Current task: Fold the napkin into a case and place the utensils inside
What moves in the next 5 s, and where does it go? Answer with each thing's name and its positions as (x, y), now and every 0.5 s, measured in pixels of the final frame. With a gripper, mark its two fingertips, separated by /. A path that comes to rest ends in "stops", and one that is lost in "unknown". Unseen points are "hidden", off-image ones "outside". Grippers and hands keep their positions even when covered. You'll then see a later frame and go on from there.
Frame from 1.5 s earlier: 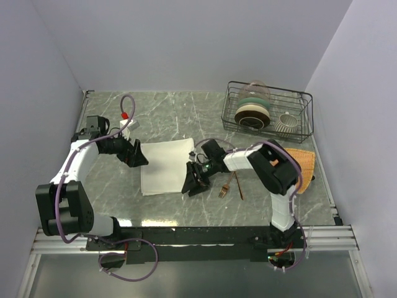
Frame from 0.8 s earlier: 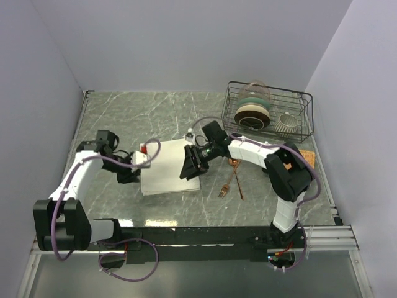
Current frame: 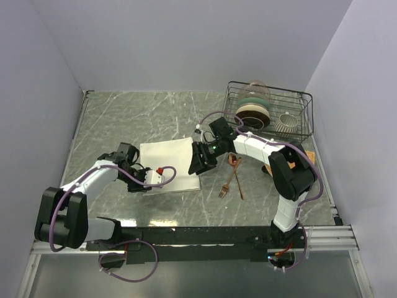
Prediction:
robot's left gripper: (148, 186)/(147, 192) (147, 188)/(146, 194) (150, 175)/(150, 175) (165, 150)/(165, 150) (180, 145)/(180, 145) (185, 141)/(185, 141) (187, 143)/(187, 143) (187, 137)/(186, 147) (163, 141)/(168, 143) (168, 157)/(172, 152) (163, 153)/(165, 148)
robot's right gripper: (189, 173)/(196, 173) (191, 171)/(198, 172) (192, 171)/(199, 171) (196, 164)/(208, 166) (202, 165)/(212, 166) (204, 168)/(213, 169) (204, 167)/(211, 169) (204, 167)/(212, 168) (190, 165)/(193, 165) (180, 175)/(182, 176) (184, 182)/(185, 182)

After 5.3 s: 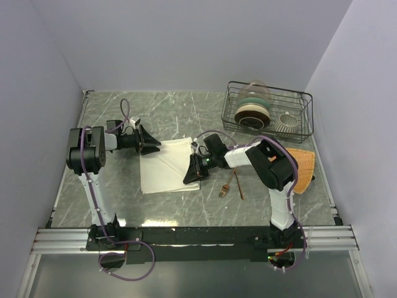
robot's left gripper: (159, 150)/(161, 144) (159, 149)/(160, 144) (151, 140)/(154, 140) (151, 146)/(154, 146) (173, 156)/(174, 156) (175, 158)/(175, 158) (174, 162)/(174, 161) (174, 162)/(174, 162) (174, 162)/(174, 162) (168, 133)/(172, 134) (166, 134)/(171, 136)
robot's right gripper: (184, 182)/(185, 182) (183, 180)/(185, 180) (183, 159)/(186, 159) (189, 170)/(192, 170) (181, 170)/(184, 171) (171, 175)/(178, 179) (177, 179)/(183, 184) (180, 182)/(185, 187) (183, 185)/(189, 191) (185, 142)/(188, 142) (190, 143)/(199, 143)

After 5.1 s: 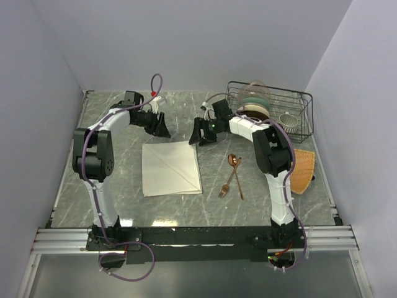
white cloth napkin: (171, 169) (171, 169) (171, 169) (171, 168) (171, 168) (173, 169) (173, 156) (173, 136) (174, 155) (173, 171) (172, 174)
robot's left gripper: (166, 134)/(171, 136) (149, 131)/(155, 132) (143, 139)/(150, 140) (146, 140)/(151, 142) (148, 145)/(151, 146) (150, 150)/(150, 150) (148, 139)/(148, 139) (141, 108)/(141, 108) (147, 181)/(147, 181) (141, 187)/(141, 198) (143, 164)/(145, 173)
robot's right gripper: (189, 144)/(199, 144) (186, 144)/(192, 146) (189, 145)/(189, 145) (188, 143)/(188, 143) (186, 142)/(186, 142) (185, 142)/(185, 142) (187, 138)/(187, 138) (189, 104)/(189, 104) (193, 185)/(193, 185) (195, 203)/(188, 192) (190, 185)/(189, 174)

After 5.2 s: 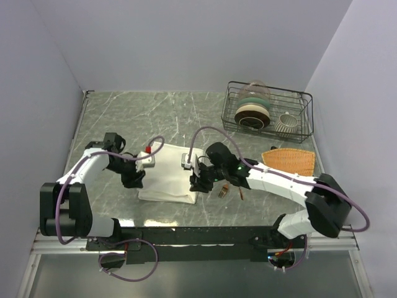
white cloth napkin: (172, 174) (172, 173) (172, 173) (172, 173) (172, 173) (172, 174) (171, 175) (170, 176) (168, 178) stops
robot's left gripper: (142, 178)/(143, 187) (141, 189)/(141, 197) (141, 189)/(141, 193) (140, 186)/(140, 194) (137, 186)/(137, 194) (137, 189)/(137, 189) (136, 189)/(136, 189) (135, 197)/(135, 197) (133, 196)/(133, 196) (134, 202)/(134, 202) (137, 199)/(130, 210)
robot's right gripper: (190, 190)/(190, 184) (187, 198)/(188, 193) (188, 201)/(189, 196) (189, 199)/(189, 199) (189, 200)/(189, 200) (189, 200)/(189, 200) (190, 200)/(190, 200) (191, 202)/(191, 202) (191, 202)/(191, 202) (192, 202)/(192, 202) (192, 208)/(193, 197)

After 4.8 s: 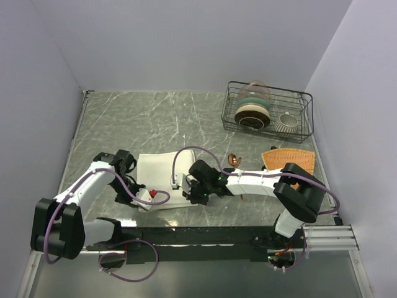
white cloth napkin: (166, 180) (166, 180) (167, 176) (168, 165) (169, 159) stops
robot's left gripper: (137, 203)/(134, 208) (140, 173)/(139, 178) (149, 170)/(150, 171) (149, 147)/(152, 148) (139, 165)/(145, 160) (137, 174)/(143, 169) (137, 175)/(143, 170) (137, 175)/(143, 170) (142, 180)/(149, 170) (148, 182)/(155, 173) (145, 186)/(153, 176)
robot's right gripper: (192, 203)/(192, 203) (188, 191)/(191, 183) (186, 183)/(191, 180) (188, 164)/(194, 161) (188, 168)/(194, 159) (195, 179)/(203, 171) (193, 180)/(198, 173) (194, 180)/(197, 175) (196, 176)/(196, 176) (196, 176)/(196, 176) (198, 179)/(198, 179)

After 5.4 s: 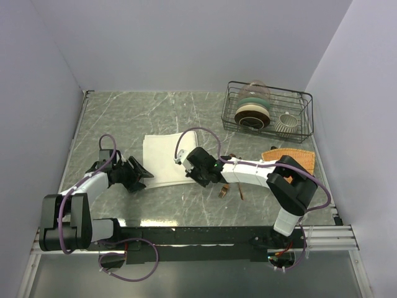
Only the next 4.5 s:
robot's left gripper: (145, 186)/(152, 176) (143, 177)/(147, 173) (143, 179)/(147, 175) (146, 174)/(146, 174) (146, 178)/(146, 178) (140, 186)/(146, 181) (154, 163)/(155, 162) (155, 184)/(155, 184) (152, 170)/(155, 168) (142, 141)/(147, 138)
robot's right gripper: (200, 180)/(200, 180) (199, 181)/(199, 181) (199, 181)/(199, 181) (198, 180)/(198, 180) (198, 180)/(198, 180) (197, 183)/(199, 180) (190, 164)/(194, 159) (190, 181)/(193, 180) (187, 174)/(196, 172) (190, 136)/(202, 135)

